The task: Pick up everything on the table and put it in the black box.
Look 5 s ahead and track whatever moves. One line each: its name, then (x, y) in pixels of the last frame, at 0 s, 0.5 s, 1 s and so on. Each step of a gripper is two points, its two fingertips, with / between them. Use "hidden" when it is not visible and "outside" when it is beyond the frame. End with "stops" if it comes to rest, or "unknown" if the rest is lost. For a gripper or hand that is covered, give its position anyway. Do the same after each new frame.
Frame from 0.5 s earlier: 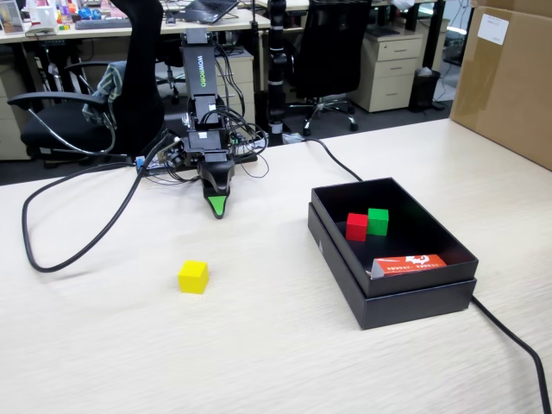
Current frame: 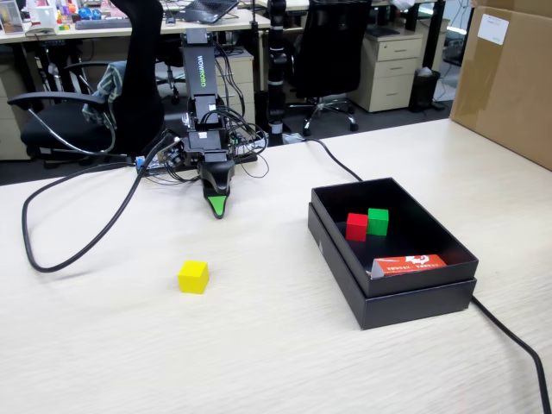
yellow cube: (193, 277) (193, 277) (193, 277) (193, 277) (193, 277) (193, 277) (194, 275) (195, 273) (272, 218) (348, 162) (366, 222)
robot gripper: (219, 217)/(221, 193) (219, 217)/(221, 193) (219, 217)/(221, 193) (214, 217)/(213, 200) (205, 201)/(195, 199) (194, 232)/(177, 247) (195, 255)/(180, 274) (198, 273)/(188, 292) (269, 223)/(274, 232) (340, 173)/(360, 173) (358, 228)/(377, 229)

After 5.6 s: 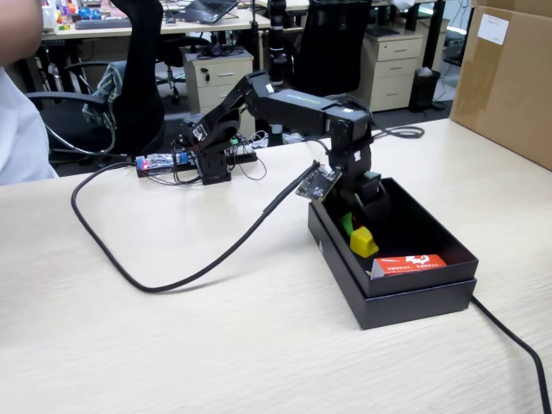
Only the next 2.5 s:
robot gripper: (353, 239)/(386, 231) (286, 164)/(304, 149) (232, 172)/(236, 156) (221, 205)/(222, 195) (223, 211)/(225, 193) (224, 216)/(228, 191)

